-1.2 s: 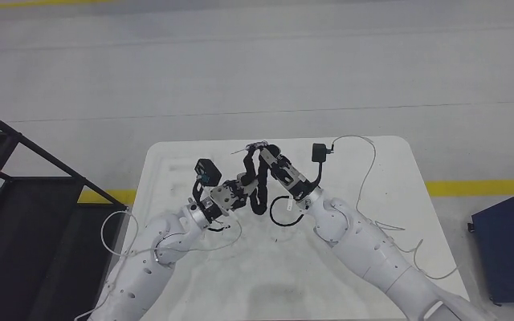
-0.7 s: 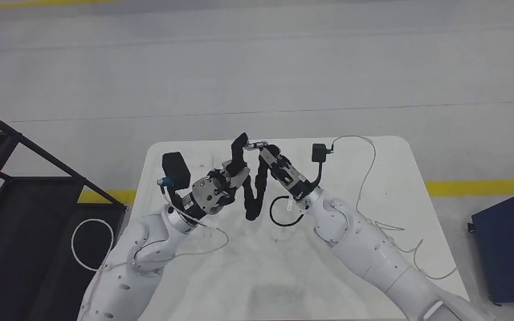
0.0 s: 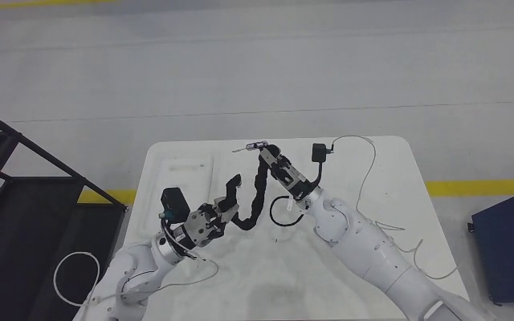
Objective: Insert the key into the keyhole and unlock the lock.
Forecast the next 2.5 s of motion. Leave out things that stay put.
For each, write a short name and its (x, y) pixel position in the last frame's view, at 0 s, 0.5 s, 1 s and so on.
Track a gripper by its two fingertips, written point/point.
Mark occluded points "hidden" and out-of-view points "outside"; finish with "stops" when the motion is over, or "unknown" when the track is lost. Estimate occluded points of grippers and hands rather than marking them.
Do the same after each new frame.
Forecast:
black fabric-covered chain lock: (252, 189) (258, 196) (268, 216) (271, 225) stops
silver keys: (242, 149) (256, 158) (264, 183) (271, 202) (269, 204) (277, 185)
robot's left gripper: (231, 200)/(231, 201) (225, 209)/(226, 210) (245, 233)/(245, 234) (245, 220)/(245, 220) (245, 203)/(257, 217) (235, 188)/(262, 220)
robot's right gripper: (256, 148)/(256, 148) (269, 154)/(269, 155) (276, 182)/(277, 182) (277, 194)/(277, 194) (275, 195)/(276, 195) (283, 181)/(289, 187)

